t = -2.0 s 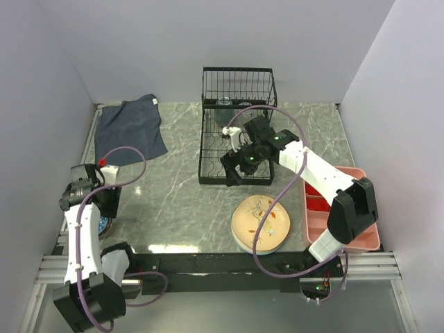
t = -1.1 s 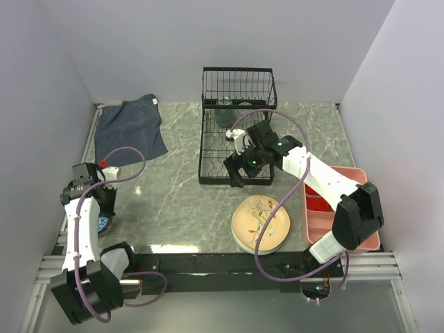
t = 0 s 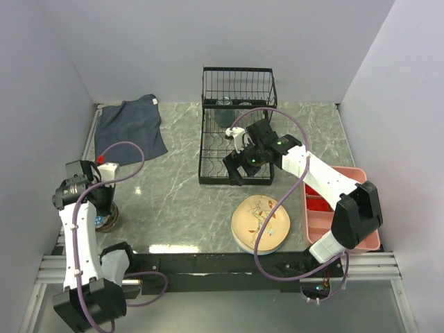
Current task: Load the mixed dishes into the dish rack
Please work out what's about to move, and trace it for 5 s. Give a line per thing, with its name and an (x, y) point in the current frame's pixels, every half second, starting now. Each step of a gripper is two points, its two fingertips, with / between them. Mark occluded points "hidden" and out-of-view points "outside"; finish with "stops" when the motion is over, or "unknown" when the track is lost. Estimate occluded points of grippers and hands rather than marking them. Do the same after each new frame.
red-and-white patterned bowl with blue interior: (94, 213) (111, 178) (186, 163) (225, 155) (244, 153) (258, 161) (264, 160) stops
robot's left gripper: (107, 212)/(107, 212) (120, 180)/(120, 180) (184, 172)/(184, 172) (217, 155)/(217, 155) (238, 150)/(238, 150) (253, 157)/(253, 157) (258, 157)/(258, 157) (258, 155)/(258, 155) (252, 160)/(256, 159) (226, 148)/(234, 149) (131, 173)/(148, 180)
robot's right gripper: (230, 183)/(244, 169) (236, 174)/(252, 163) (279, 156)/(301, 152) (296, 166)/(320, 164) (303, 170)/(327, 169) (306, 171)/(330, 171) (307, 176)/(332, 176) (308, 176)/(332, 176) (305, 179)/(329, 180) (301, 177)/(324, 177) (270, 163)/(291, 154)

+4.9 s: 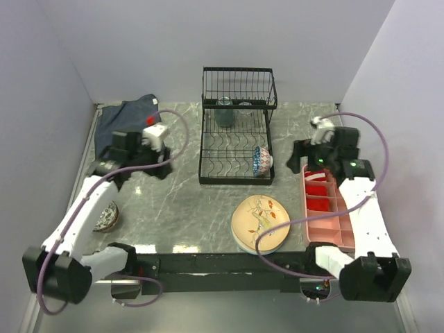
pink bowl with black floral interior: (101, 214) (101, 214) (101, 214) (101, 214) (100, 214) (101, 217) (103, 220) (103, 217) (103, 190) (151, 157) (199, 148)
robot's left gripper: (159, 161)/(173, 169) (113, 205)/(129, 210) (107, 213)/(122, 217) (111, 215)/(119, 217) (112, 218)/(113, 218) (114, 221)/(115, 221) (115, 222)/(118, 223) (119, 223)/(119, 223) (107, 194)/(107, 194) (151, 153)/(151, 153) (194, 145)/(194, 145)
robot's right gripper: (287, 163)/(308, 159) (254, 161)/(272, 150) (251, 155)/(268, 143) (251, 154)/(268, 142) (250, 155)/(267, 143) (247, 155)/(264, 143) (246, 155)/(262, 143) (245, 155)/(261, 144) (245, 154)/(261, 143) (267, 145)/(287, 136) (308, 141)/(334, 136)

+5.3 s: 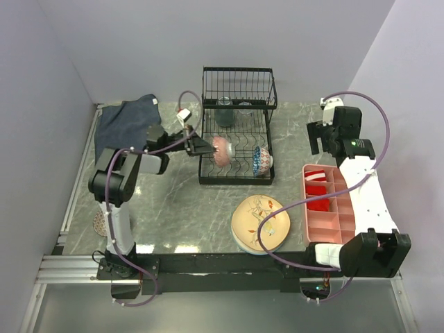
pink bowl with black floral interior: (222, 151) (236, 149) (245, 149) (245, 155) (244, 159) stops
brown lattice-patterned bowl: (110, 220) (110, 220) (110, 220) (110, 220) (110, 220) (110, 220) (110, 220) (110, 220) (109, 220) (113, 214) (145, 171)
robot's left gripper: (216, 149)/(216, 149) (236, 150)/(236, 150) (242, 150)/(242, 150) (241, 154)/(241, 154) (239, 162)/(240, 163) (224, 154)/(230, 157) (119, 173)/(132, 179) (108, 218)/(120, 226) (120, 220)/(129, 230) (122, 227)/(123, 227) (134, 162)/(134, 162)
robot's right gripper: (317, 145)/(343, 139) (317, 153)/(343, 147) (316, 156)/(342, 151) (314, 158)/(340, 154) (311, 160)/(337, 155) (307, 157)/(332, 152) (281, 158)/(303, 149) (272, 156)/(292, 146) (272, 155)/(292, 145) (272, 154)/(292, 144) (279, 143)/(301, 133)

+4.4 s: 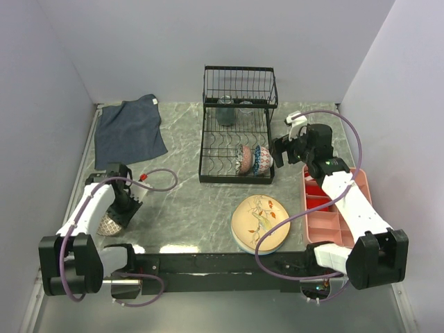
brown lattice-patterned bowl: (108, 220) (140, 177) (175, 147) (207, 147) (223, 153) (228, 156) (228, 158) stops
robot's left gripper: (122, 226)/(125, 227) (127, 169)/(127, 169) (174, 148)/(174, 148) (205, 145)/(205, 145) (219, 147)/(219, 147) (224, 154)/(224, 154) (226, 155)/(226, 155) (224, 158)/(226, 157) (210, 149)/(217, 150) (209, 176)/(217, 188) (210, 199)/(216, 212)
robot's right gripper: (272, 154)/(292, 144) (277, 144)/(298, 134) (301, 140)/(326, 136) (314, 145)/(340, 141) (316, 152)/(343, 148) (317, 159)/(343, 156) (315, 165)/(341, 163) (313, 165)/(339, 163) (305, 171)/(329, 163) (280, 205)/(293, 188) (277, 210)/(288, 194)

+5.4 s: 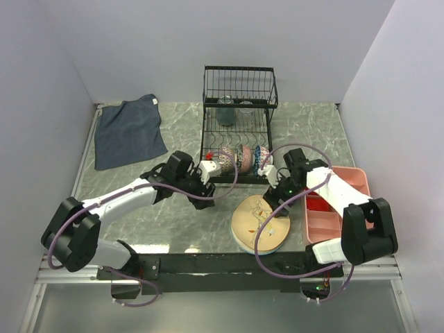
beige plate with bird design: (261, 223) (261, 223) (260, 223) (260, 223) (258, 223) (257, 224) (256, 224) (257, 224) (257, 225) (257, 227) (261, 214)
robot's left gripper: (207, 191)/(214, 204) (203, 184)/(212, 196) (198, 176)/(208, 186) (202, 175)/(211, 186) (208, 196)/(214, 206) (219, 205)/(223, 216) (224, 208)/(229, 218) (234, 214)/(235, 217) (236, 215)/(236, 215) (239, 210)/(239, 210) (241, 196)/(244, 200)
robot's right gripper: (275, 216)/(283, 201) (274, 214)/(279, 206) (281, 202)/(281, 201) (275, 212)/(281, 197) (270, 217)/(276, 203) (267, 205)/(268, 202) (266, 199)/(266, 199) (267, 198)/(267, 198) (266, 207)/(270, 197) (265, 211)/(267, 204) (268, 197)/(268, 196)

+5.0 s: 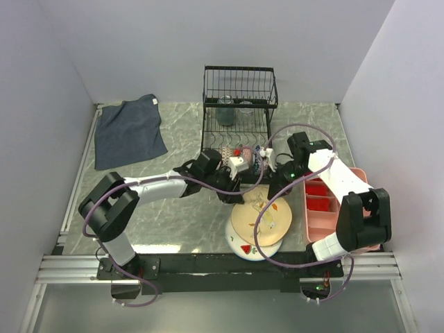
beige plate with bird design: (262, 216) (258, 185) (254, 134) (249, 71) (260, 61) (266, 68) (267, 74) (267, 77) stops
robot's left gripper: (242, 198)/(244, 202) (213, 147)/(222, 162) (166, 119)/(187, 126) (156, 127)/(178, 131) (157, 132)/(178, 135) (157, 134)/(179, 137) (157, 135)/(179, 138) (160, 138)/(181, 141) stops
robot's right gripper: (268, 198)/(268, 198) (266, 166)/(267, 165) (270, 103)/(271, 102) (269, 69)/(270, 69) (271, 60)/(272, 61) (270, 61)/(272, 61) (267, 70)/(268, 70) (269, 71)/(270, 71) stops

